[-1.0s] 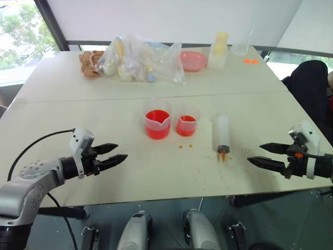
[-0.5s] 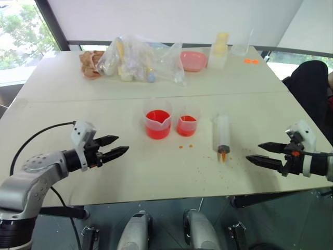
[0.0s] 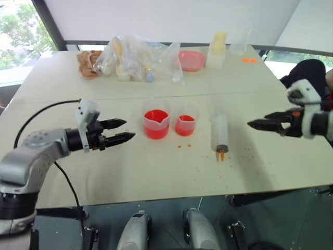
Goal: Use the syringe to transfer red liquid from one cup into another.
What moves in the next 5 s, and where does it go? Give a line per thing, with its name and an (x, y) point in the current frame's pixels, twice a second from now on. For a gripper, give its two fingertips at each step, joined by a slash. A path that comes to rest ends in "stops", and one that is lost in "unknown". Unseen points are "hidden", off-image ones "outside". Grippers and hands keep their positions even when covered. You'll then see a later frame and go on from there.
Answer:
clear syringe with orange tip: (223, 131) (223, 131) (223, 125) (208, 93) (155, 63) (150, 87) (150, 90) (149, 94) (149, 93) stops
left gripper: (127, 121)/(136, 134) (127, 111)/(135, 126) (125, 110)/(134, 124) (113, 96)/(122, 109) (103, 57)/(114, 72) (127, 34)/(137, 53) (137, 45)/(145, 64) (140, 47)/(147, 67) (147, 59)/(146, 65) (146, 55)/(145, 60) (146, 52)/(145, 57)
right gripper: (247, 123)/(264, 117) (219, 123)/(226, 123) (214, 122)/(218, 119) (197, 87)/(205, 85) (145, 61)/(163, 53) (139, 85)/(154, 76) (140, 87)/(155, 79) (140, 91)/(155, 83) stops

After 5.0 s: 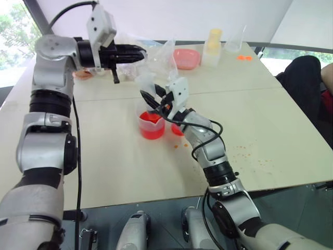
clear syringe with orange tip: (148, 90) (143, 85) (172, 52) (197, 74) (193, 77) (191, 80) (189, 82) (187, 84) (187, 88) (196, 80) (220, 66)
left gripper: (146, 52)/(145, 57) (128, 56)/(135, 70) (121, 68)/(129, 80) (155, 55)/(162, 68) (184, 23)/(193, 42) (190, 32)/(194, 44) (195, 40)/(194, 46) (194, 45)/(194, 50) (193, 52)/(195, 58) (187, 54)/(192, 62) (162, 60)/(168, 71)
right gripper: (140, 91)/(155, 84) (133, 87)/(148, 80) (163, 49)/(182, 48) (187, 73)/(206, 72) (183, 77)/(201, 74) (181, 80)/(199, 77) (180, 83)/(197, 80) (178, 84)/(195, 80) (178, 86)/(196, 82) (187, 76)/(206, 74) (212, 58)/(231, 60)

